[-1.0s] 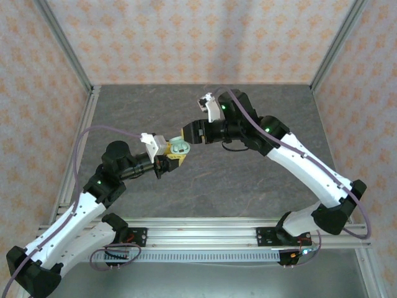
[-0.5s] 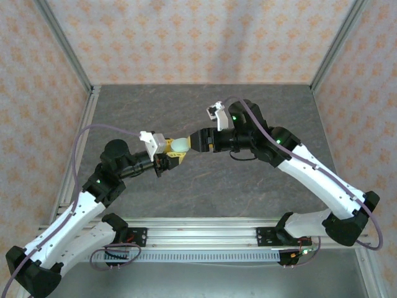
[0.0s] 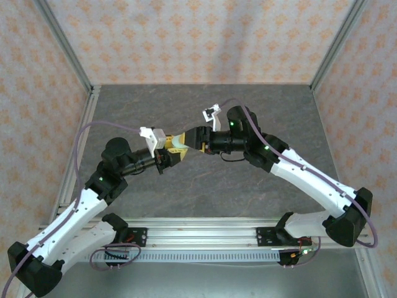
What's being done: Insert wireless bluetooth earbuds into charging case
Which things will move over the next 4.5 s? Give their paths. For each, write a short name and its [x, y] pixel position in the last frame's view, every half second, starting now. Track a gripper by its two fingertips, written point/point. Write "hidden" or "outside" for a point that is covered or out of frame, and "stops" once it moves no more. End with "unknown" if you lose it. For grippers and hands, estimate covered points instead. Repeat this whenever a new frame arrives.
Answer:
mint green charging case: [180, 142] [180, 135] [188, 124] [202, 135] [204, 145] [207, 152] stops
robot's left gripper: [182, 140]/[186, 147] [182, 135]/[186, 141] [177, 130]/[190, 153] [164, 135]/[181, 156] [161, 142]/[178, 161] [161, 143]/[178, 162] [158, 140]/[176, 158] [124, 136]/[148, 137] [109, 148]/[132, 144] [117, 141]/[139, 139]
robot's right gripper: [180, 143]/[188, 143] [181, 138]/[182, 138] [188, 126]/[189, 128] [202, 136]/[204, 138] [204, 152]/[207, 154] [205, 151]/[211, 154] [218, 144]/[232, 147] [263, 140]/[288, 143] [272, 144]/[294, 147] [271, 142]/[293, 146]

